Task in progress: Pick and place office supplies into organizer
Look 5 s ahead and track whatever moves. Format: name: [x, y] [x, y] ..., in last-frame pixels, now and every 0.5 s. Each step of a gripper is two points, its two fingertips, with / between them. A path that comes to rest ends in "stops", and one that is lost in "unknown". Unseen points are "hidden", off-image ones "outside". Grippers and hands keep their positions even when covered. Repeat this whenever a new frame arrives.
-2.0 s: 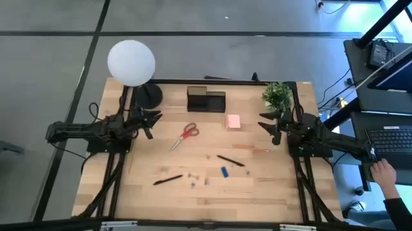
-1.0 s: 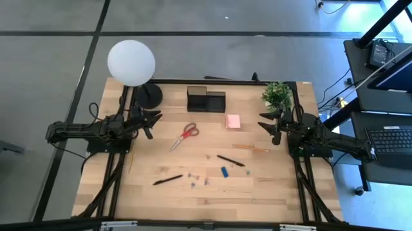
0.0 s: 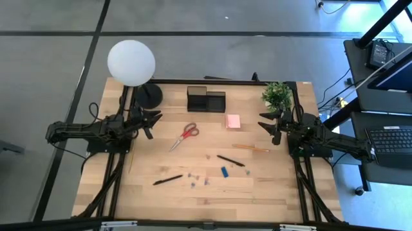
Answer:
robot's right gripper: [258, 123]/[259, 115] [258, 123]/[259, 115] [258, 122]/[259, 114] [258, 122]/[259, 115] [262, 112]/[263, 107] [242, 107]/[247, 102] [226, 113]/[234, 110] [225, 123]/[232, 120] [223, 124]/[230, 122] [225, 123]/[228, 122] [227, 123]/[227, 123]

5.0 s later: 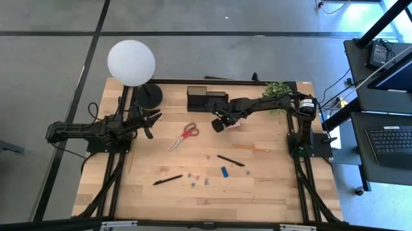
pink sticky note pad: [232, 121] [233, 121] hidden hidden hidden hidden [216, 96] [215, 97] [215, 98] [216, 98] [217, 100]
robot's right gripper: [227, 123]/[227, 123] [226, 124]/[226, 124] [210, 122]/[210, 122] [213, 103]/[213, 102] [215, 103]/[215, 103] [217, 102]/[217, 102] [218, 96]/[218, 96] [220, 96]/[220, 96] [218, 98]/[218, 98] stops

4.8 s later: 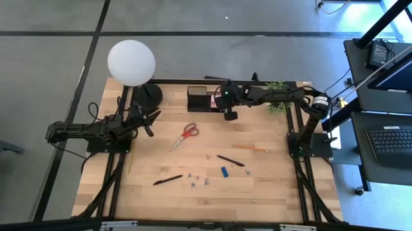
robot's right gripper: [219, 102]/[219, 102] [218, 101]/[218, 101] [218, 101]/[218, 101] [218, 104]/[218, 104] [218, 106]/[218, 102] [213, 104]/[215, 99] [237, 122]/[238, 118] [257, 133]/[258, 129] [266, 147]/[268, 143] [268, 150]/[270, 145] [268, 151]/[271, 144]

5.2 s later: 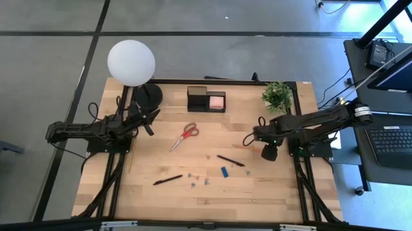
robot's right gripper: [269, 151]/[272, 145] [269, 153]/[270, 146] [268, 153]/[269, 147] [269, 151]/[270, 149] [269, 150]/[269, 149] [260, 148]/[260, 148] [256, 143]/[256, 143] [254, 146]/[256, 141] [254, 150]/[257, 142] [253, 150]/[255, 144] [255, 152]/[257, 146]

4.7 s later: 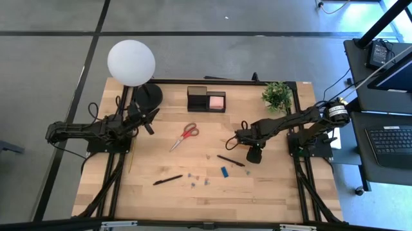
orange pencil: [247, 144] [247, 144] [247, 144] [247, 144] [247, 144] [247, 144] [247, 144] [247, 144] [247, 144] [243, 145] [239, 146]
robot's right gripper: [255, 152]/[256, 147] [255, 153]/[257, 147] [252, 151]/[254, 145] [254, 150]/[255, 144] [256, 152]/[257, 146] [255, 152]/[255, 147] [254, 150]/[255, 147] [255, 149]/[255, 149] [255, 148]/[255, 148] [253, 144]/[253, 143] [251, 146]/[252, 143]

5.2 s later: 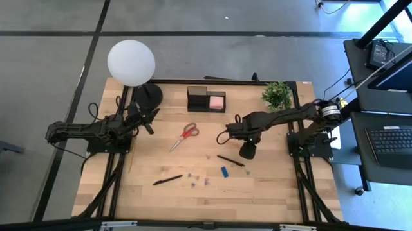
robot's right gripper: [250, 149]/[252, 143] [258, 154]/[260, 147] [254, 156]/[255, 149] [256, 153]/[258, 147] [254, 154]/[256, 148] [255, 156]/[257, 149] [254, 156]/[256, 150] [254, 156]/[256, 150] [255, 152]/[255, 151] stops

